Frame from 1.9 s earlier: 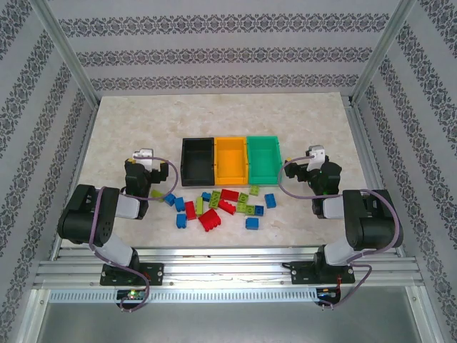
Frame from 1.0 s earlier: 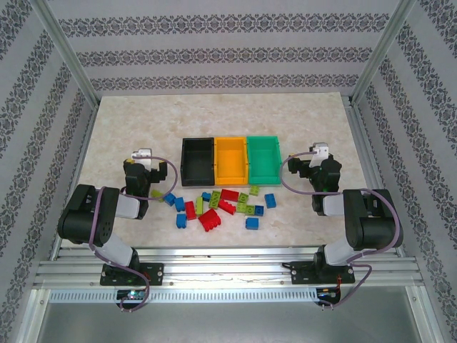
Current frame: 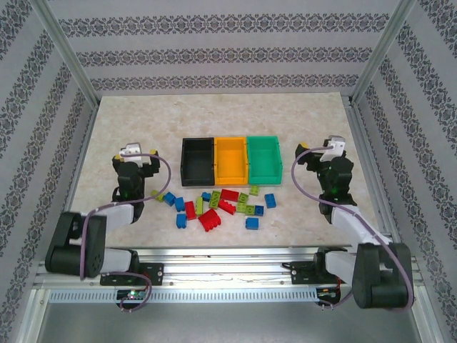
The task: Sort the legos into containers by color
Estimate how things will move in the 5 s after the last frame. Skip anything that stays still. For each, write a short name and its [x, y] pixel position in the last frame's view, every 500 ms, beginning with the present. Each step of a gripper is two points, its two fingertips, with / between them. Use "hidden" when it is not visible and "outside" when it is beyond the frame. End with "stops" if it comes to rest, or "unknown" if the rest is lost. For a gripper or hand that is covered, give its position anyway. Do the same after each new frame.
blue rectangular brick: [270, 201] hidden hidden hidden hidden hidden hidden hidden [261, 159] stops
robot's left gripper: [124, 154]/[150, 151] [121, 165]/[145, 156] [145, 177]/[167, 168] [140, 184]/[163, 177] [136, 186]/[160, 180] [136, 186]/[160, 180] [139, 187]/[163, 181] [154, 191]/[170, 189] [161, 195]/[177, 195] [162, 192]/[177, 193] [161, 197]/[175, 199]
robot's right gripper: [303, 143]/[328, 146] [269, 184]/[283, 187] [264, 198]/[277, 199] [255, 197]/[268, 197] [254, 197]/[265, 196] [259, 176]/[263, 176] [260, 157]/[269, 157] [262, 175]/[272, 175] stops

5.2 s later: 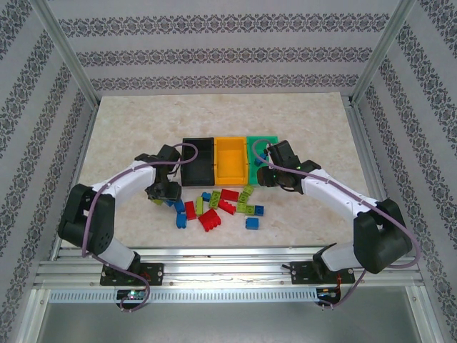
blue square brick: [169, 201] [170, 201] [172, 196] [220, 163] [260, 151] [258, 170] stops
lime green brick: [157, 199] [146, 199] [143, 199] hidden [143, 199] hidden [143, 199] stops
small lime green brick: [243, 198] [243, 198] [243, 198] [243, 198] [243, 198] [243, 198] [243, 198] [243, 198] [245, 199] [249, 200] [252, 202]
robot's left gripper: [160, 198]/[175, 199] [167, 196]/[178, 198] [168, 198]/[174, 198] [212, 152]/[218, 152] [256, 145]/[263, 146] [231, 152]/[247, 157] [207, 169]/[224, 173] [202, 167]/[220, 170] [201, 169]/[218, 172] [196, 175]/[214, 178] [195, 176]/[212, 179]
robot's right gripper: [261, 176]/[271, 176] [263, 176]/[272, 175] [263, 175]/[272, 174] [274, 175]/[284, 175] [272, 195]/[281, 197] [256, 211]/[269, 212] [259, 207]/[268, 208] [247, 196]/[259, 197] [250, 199]/[257, 199] [256, 189]/[263, 190] [254, 199]/[265, 199]

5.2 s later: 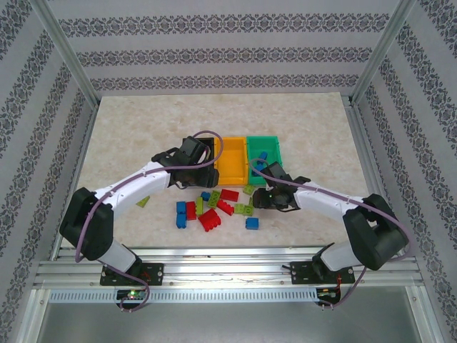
small blue brick: hidden [262, 205] [262, 205] hidden hidden hidden [270, 156] stops
robot's left gripper: [196, 177]/[213, 179] [196, 179]/[213, 181] [196, 179]/[214, 181] [196, 180]/[214, 182] [193, 186]/[210, 188] [181, 200]/[199, 202] [175, 206]/[191, 207] [169, 208]/[184, 207] [173, 210]/[184, 209] [181, 195]/[188, 194] [232, 156]/[238, 157]
robot's right gripper: [257, 202]/[268, 202] [258, 202]/[265, 202] [256, 199]/[268, 199] [259, 203]/[269, 203] [266, 182]/[272, 183] [263, 158]/[274, 160] [268, 168]/[279, 170] [266, 170]/[277, 172] [267, 174]/[278, 176] [268, 174]/[279, 176] [277, 183]/[288, 185]

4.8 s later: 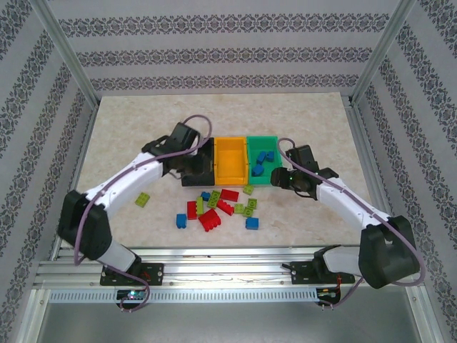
blue square brick: [252, 224] [252, 224] [252, 224] hidden hidden hidden hidden hidden hidden hidden [269, 167]
robot's left gripper: [200, 169]/[207, 168] [252, 149]/[258, 150] [246, 151]/[259, 154] [223, 163]/[236, 166] [209, 171]/[223, 173] [205, 170]/[219, 172] [199, 174]/[213, 176] [194, 173]/[208, 174] [181, 182]/[195, 181] [167, 189]/[180, 184] [167, 192]/[180, 188]
robot's right gripper: [275, 178]/[286, 180] [277, 192]/[288, 195] [256, 215]/[267, 215] [245, 222]/[260, 222] [247, 221]/[256, 220] [270, 189]/[278, 191] [268, 159]/[277, 161] [265, 156]/[278, 158] [227, 185]/[238, 182] [199, 196]/[209, 192] [200, 196]/[210, 191]

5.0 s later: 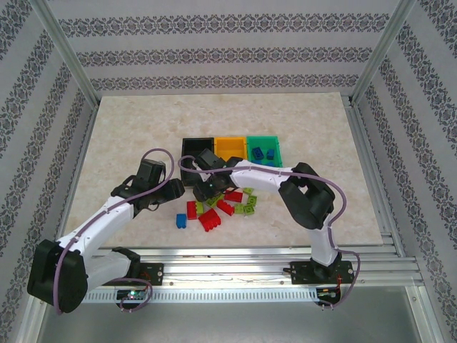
robot's left gripper: [168, 192]/[180, 188] [168, 192]/[181, 188] [168, 192]/[181, 188] [168, 192]/[181, 187] [167, 194]/[180, 190] [166, 205]/[180, 201] [166, 213]/[180, 209] [170, 220]/[183, 216] [172, 222]/[185, 220] [176, 224]/[186, 223] [181, 206]/[188, 206]
robot's right gripper: [199, 196]/[209, 191] [199, 196]/[208, 191] [204, 197]/[212, 193] [206, 199]/[212, 196] [216, 180]/[222, 178] [262, 159]/[267, 160] [261, 148]/[270, 149] [262, 154]/[272, 155] [262, 159]/[272, 160] [264, 161]/[274, 162] [264, 162]/[274, 163]

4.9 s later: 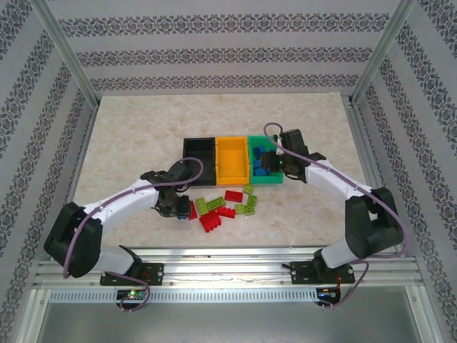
blue square brick: [182, 213] hidden hidden hidden [271, 159] [271, 159] [271, 159] [271, 159] hidden hidden hidden
robot's left gripper: [179, 214]/[186, 214] [200, 175]/[207, 176] [252, 149]/[259, 151] [257, 150]/[270, 154] [240, 152]/[254, 156] [196, 175]/[210, 175] [180, 180]/[195, 178] [178, 180]/[193, 178] [178, 182]/[192, 179] [169, 183]/[183, 180] [172, 185]/[186, 182]
robot's right gripper: [264, 161]/[274, 162] [271, 164]/[281, 166] [288, 175]/[298, 178] [287, 183]/[297, 186] [265, 194]/[275, 195] [248, 200]/[260, 199] [246, 200]/[258, 199] [248, 193]/[254, 193] [234, 161]/[241, 161] [228, 155]/[239, 155] [233, 184]/[244, 182]

